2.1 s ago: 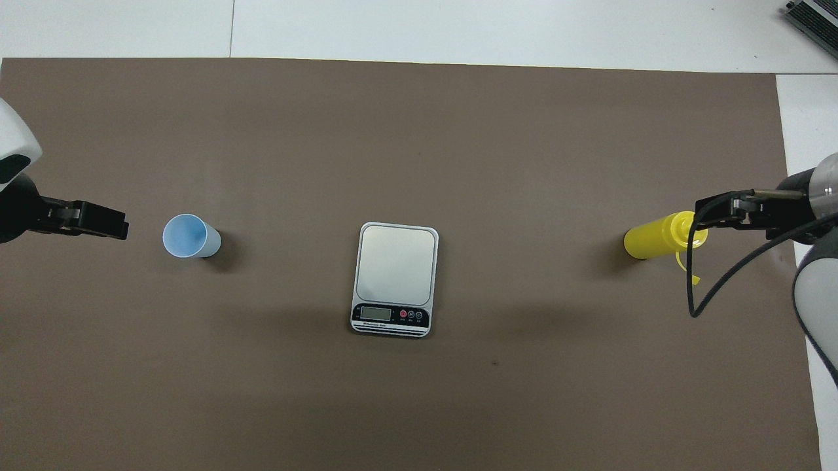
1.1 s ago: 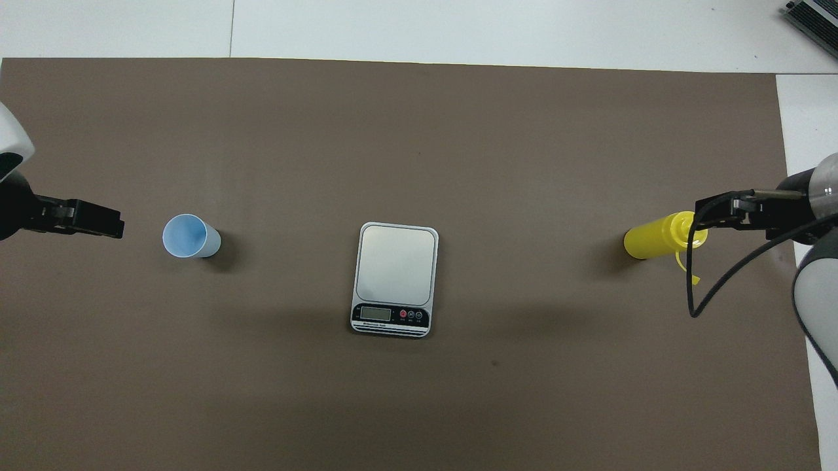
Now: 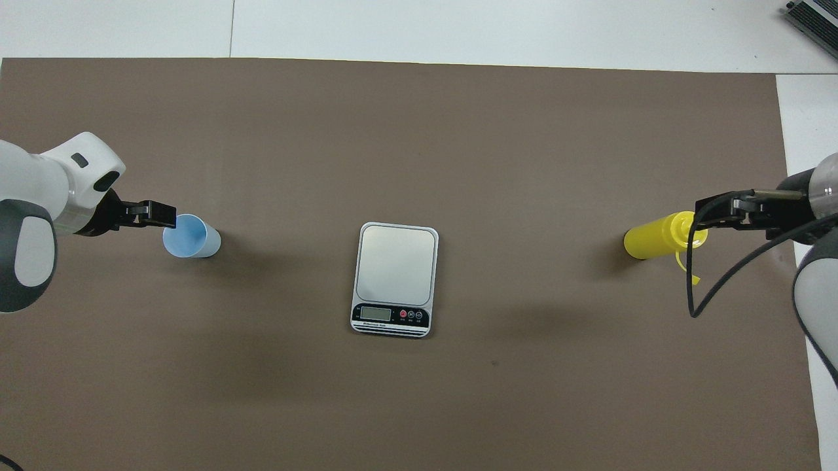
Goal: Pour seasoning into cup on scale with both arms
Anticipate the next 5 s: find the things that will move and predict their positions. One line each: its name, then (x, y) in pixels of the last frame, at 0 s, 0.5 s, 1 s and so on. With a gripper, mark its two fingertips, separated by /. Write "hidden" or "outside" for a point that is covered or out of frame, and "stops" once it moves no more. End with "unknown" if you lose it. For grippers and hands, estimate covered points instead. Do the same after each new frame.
light blue cup: (191, 237) (191, 237) (191, 237) (188, 225) (217, 216) (315, 219) (368, 239) (397, 253) (393, 247) stops
robot's left gripper: (165, 217)/(111, 218) (184, 232)/(135, 239) (197, 240)/(157, 248) (176, 232)/(175, 232) (177, 205)/(175, 205) (294, 220)/(292, 220) (373, 250)/(371, 250) (377, 253)/(374, 253) (380, 236)/(348, 239) (297, 201)/(240, 203) (193, 194)/(130, 189)

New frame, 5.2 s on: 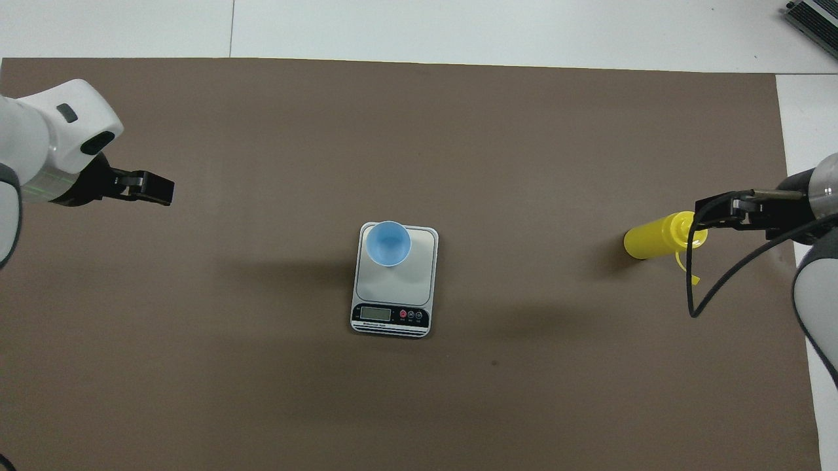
robot's left gripper: (160, 196)/(96, 191) (109, 207)/(37, 200) (117, 217)/(46, 211) (103, 219)/(30, 215) stops
robot's right gripper: (769, 231)/(700, 222) (769, 231)/(700, 222) (769, 231)/(700, 222) (769, 231)/(700, 222) (779, 233)/(710, 222) (797, 239)/(728, 221) (792, 237)/(739, 202) (749, 222)/(711, 182) (707, 232)/(677, 192) (669, 257)/(642, 218) (657, 258)/(640, 229)

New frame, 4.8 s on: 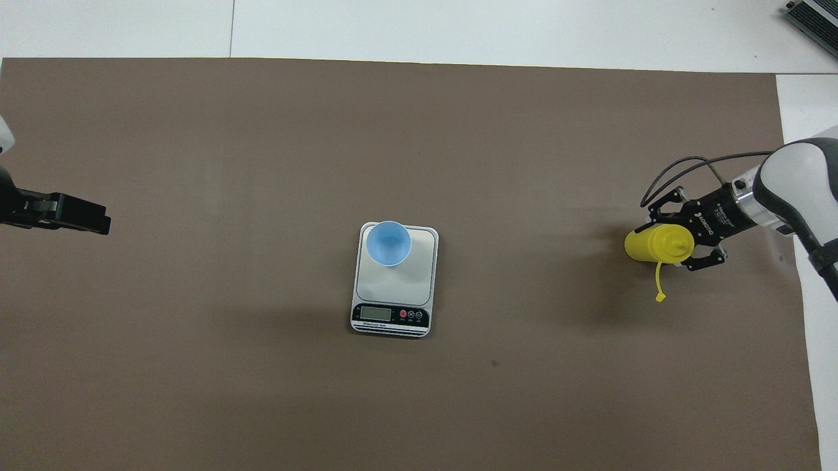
yellow squeeze bottle: (659, 243) (629, 229) (561, 205) (516, 202) (499, 189) (494, 173) (486, 161) (484, 155) (467, 160) (461, 167) (462, 166)
robot's right gripper: (663, 262)/(641, 229) (640, 251)/(625, 220) (559, 225)/(552, 196) (533, 219)/(525, 189) (517, 197)/(507, 168) (500, 189)/(487, 161) (498, 171)/(480, 143) (496, 159)/(475, 133) (473, 171)/(450, 146) (478, 171)/(455, 147) (481, 172)/(458, 147)

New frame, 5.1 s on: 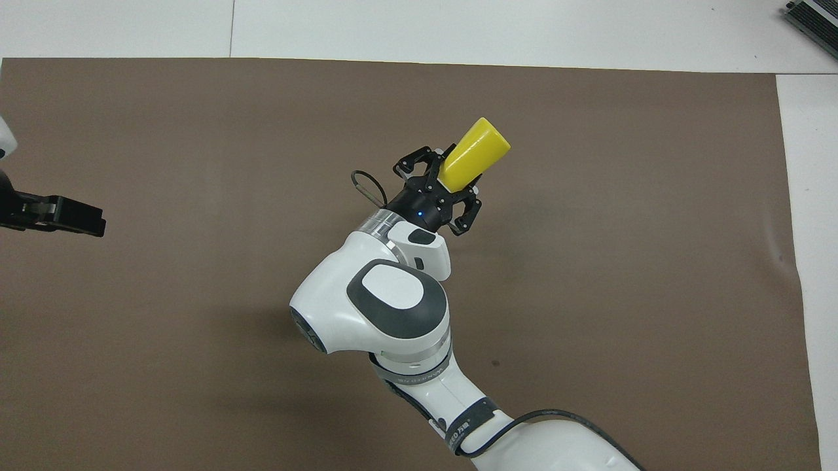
yellow squeeze bottle: (462, 166) (478, 170) (507, 194) (539, 226) (582, 235) (622, 247) (636, 251) (652, 246) stops
robot's right gripper: (482, 174)/(460, 149) (514, 184)/(498, 155) (542, 225)/(534, 194) (577, 239)/(565, 212) (614, 251)/(595, 227) (629, 265)/(612, 239) (658, 266)/(635, 228) (723, 239)/(687, 197) (714, 226)/(657, 202) (736, 215)/(668, 200) (736, 219)/(667, 208)

